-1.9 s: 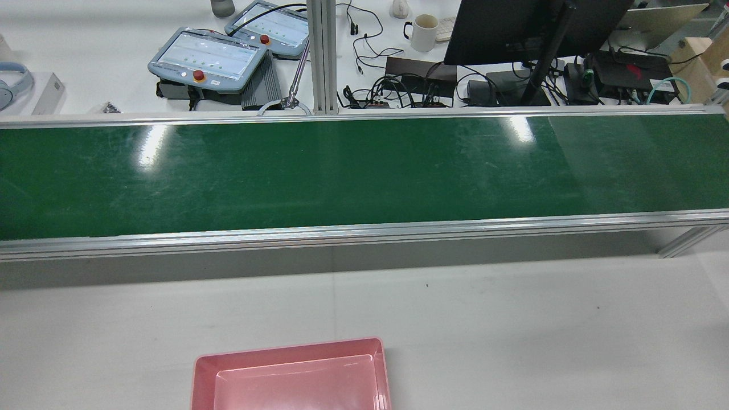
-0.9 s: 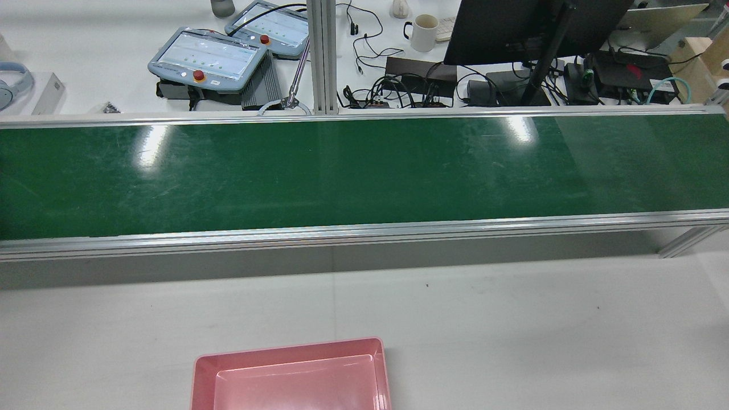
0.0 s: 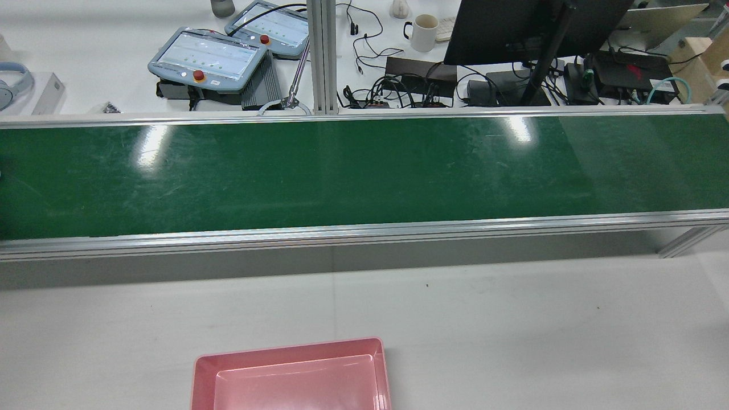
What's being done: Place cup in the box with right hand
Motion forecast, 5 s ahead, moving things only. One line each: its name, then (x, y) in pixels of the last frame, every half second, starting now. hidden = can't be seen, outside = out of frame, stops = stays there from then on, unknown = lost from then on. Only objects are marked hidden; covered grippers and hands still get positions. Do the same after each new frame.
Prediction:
light blue plastic cup: (0, 174) (1, 173) (2, 172) (3, 172) (4, 171) (5, 170) (7, 168) (9, 167) stops

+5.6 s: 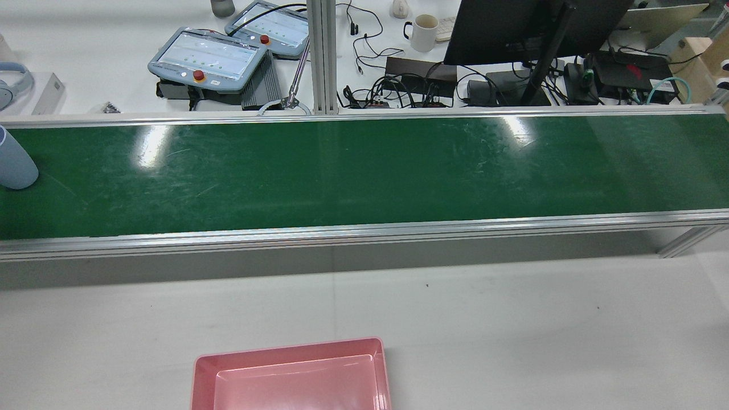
light blue plastic cup: (13, 161) (15, 159) (16, 158) (18, 157) (19, 156) (22, 156) (24, 155) (26, 155) (28, 155) stops

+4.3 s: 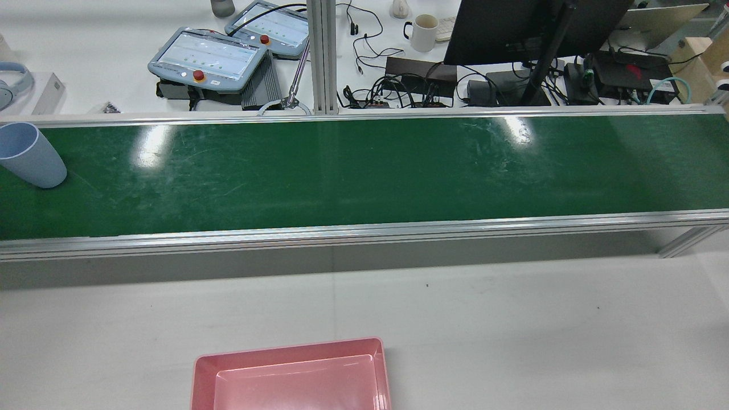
light blue plastic cup: (29, 155) (31, 154) (35, 154) (38, 154) (42, 154) (46, 154) (50, 154) (53, 154) (56, 154) (61, 153) (65, 153)

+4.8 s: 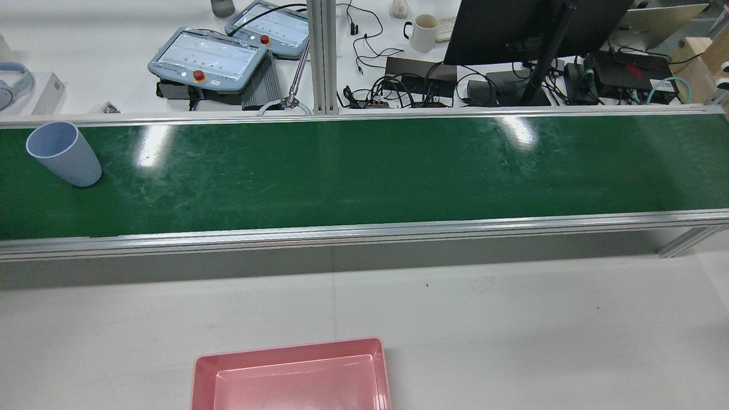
light blue plastic cup: (64, 153) (67, 153) (70, 153) (73, 153) (78, 153) (81, 153) (85, 153) (90, 153) (94, 153) (98, 153) (100, 153)

